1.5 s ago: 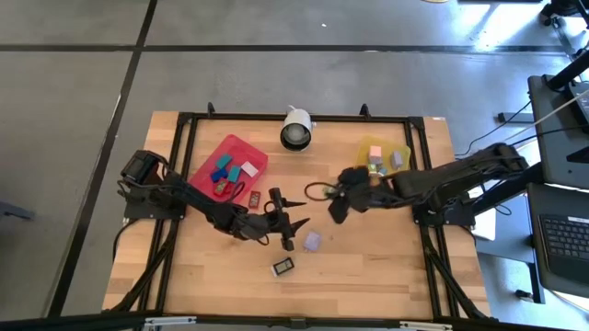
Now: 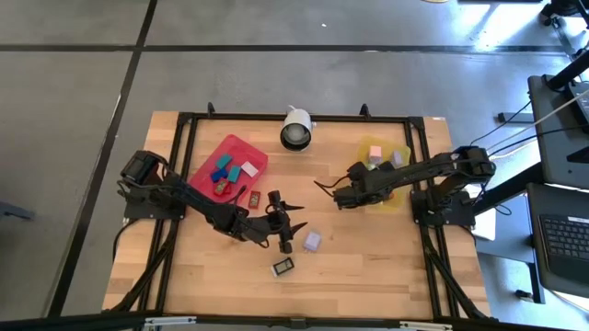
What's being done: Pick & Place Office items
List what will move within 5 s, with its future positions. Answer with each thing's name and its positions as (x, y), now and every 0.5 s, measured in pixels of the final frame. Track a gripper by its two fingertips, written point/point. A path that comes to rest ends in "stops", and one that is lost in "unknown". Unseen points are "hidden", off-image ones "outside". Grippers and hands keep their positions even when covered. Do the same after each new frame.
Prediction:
robot's left gripper: (304, 208)/(307, 221) (304, 208)/(307, 221) (303, 208)/(306, 221) (301, 208)/(304, 221) (289, 204)/(294, 213) (285, 207)/(290, 215) (285, 207)/(290, 215) (286, 205)/(290, 213) stops
robot's right gripper: (364, 179)/(371, 174) (359, 181)/(367, 175) (364, 189)/(376, 178) (342, 208)/(353, 196) (320, 240)/(327, 224) (318, 254)/(315, 234) (316, 255)/(309, 236) (316, 251)/(306, 234) (316, 251)/(305, 235) (314, 248)/(307, 235) (311, 244)/(310, 231)

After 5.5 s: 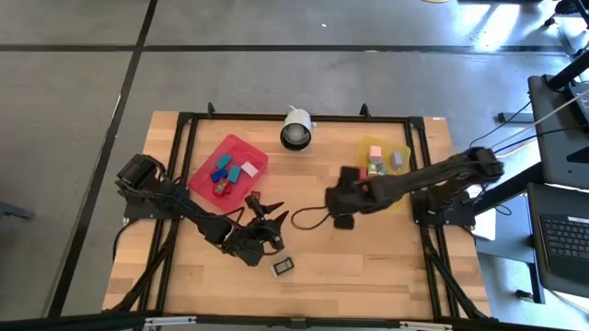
robot's left gripper: (284, 202)/(288, 210) (284, 203)/(289, 211) (285, 205)/(290, 213) (288, 201)/(292, 209) (289, 205)/(293, 214) (289, 205)/(293, 214) (289, 207)/(296, 221) (260, 204)/(271, 213) (260, 198)/(271, 207) (267, 199)/(278, 207) (257, 202)/(269, 209)
robot's right gripper: (332, 205)/(334, 191) (366, 172)/(374, 160) (387, 172)/(399, 164) (381, 178)/(393, 172) (374, 180)/(386, 175) (371, 178)/(386, 171) (354, 174)/(370, 164) (350, 177)/(365, 166) (350, 184)/(364, 172) (350, 199)/(364, 186) (351, 200)/(364, 187)

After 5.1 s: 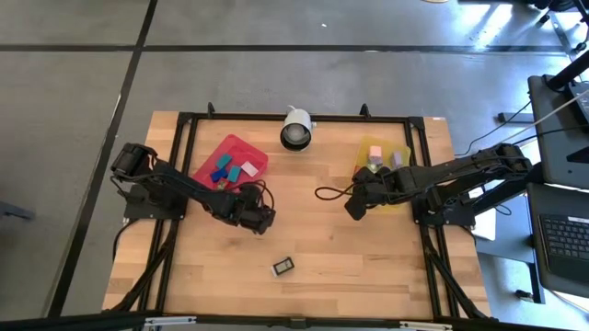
robot's left gripper: (254, 201)/(267, 207) (249, 197)/(262, 202) (248, 199)/(262, 203) (254, 198)/(268, 204) (267, 201)/(280, 208) (253, 218)/(267, 215) (243, 212)/(258, 208) (244, 204)/(259, 203) (247, 200)/(262, 201) (249, 201)/(263, 200) (254, 201)/(262, 200)

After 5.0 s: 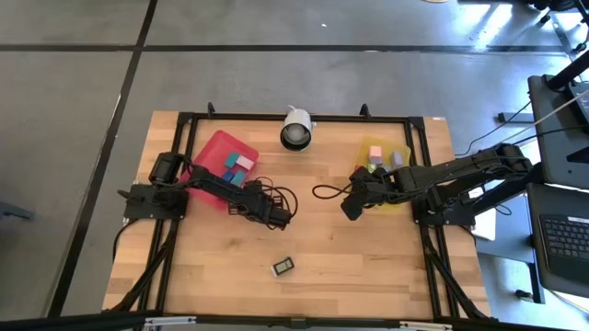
robot's left gripper: (254, 201)/(262, 200) (254, 189)/(263, 189) (240, 181)/(250, 181) (222, 166)/(232, 166) (216, 167)/(226, 166) (219, 173)/(228, 171) (224, 177)/(235, 174) (227, 177)/(242, 173) (253, 185)/(271, 187) (276, 228)/(289, 241) (279, 242)/(285, 261)

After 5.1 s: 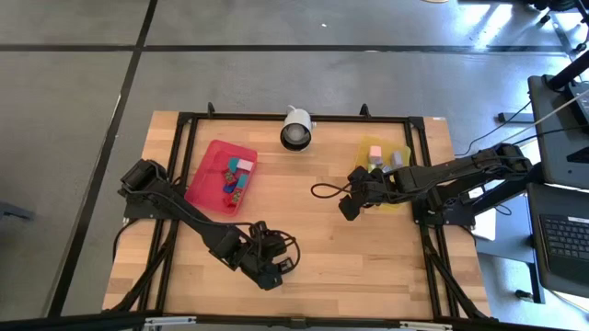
black eraser with label: (283, 266) (283, 266) (283, 266) (283, 266) (283, 266) (283, 266) (283, 266) (283, 266) (283, 264) (283, 259) (281, 251)
robot's left gripper: (280, 244)/(286, 263) (278, 247)/(287, 264) (275, 257)/(283, 275) (278, 258)/(286, 276) (278, 258)/(286, 276) (278, 259)/(284, 276) (278, 258)/(284, 276) (278, 258)/(284, 275) (279, 259)/(284, 271) (281, 258)/(284, 268) (280, 247)/(284, 256)

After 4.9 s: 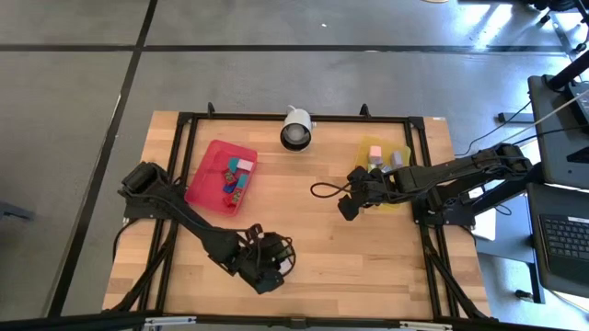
black eraser with label: (282, 254) (279, 238) (261, 206) hidden hidden hidden hidden hidden (227, 177) stops
robot's left gripper: (281, 249)/(284, 258) (276, 236)/(280, 246) (258, 205)/(264, 214) (235, 179)/(243, 184) (222, 171)/(231, 174) (220, 177)/(229, 179) (221, 178)/(233, 180) (230, 183)/(246, 187) (264, 223)/(273, 233) (280, 257)/(281, 277) (277, 258)/(277, 278)

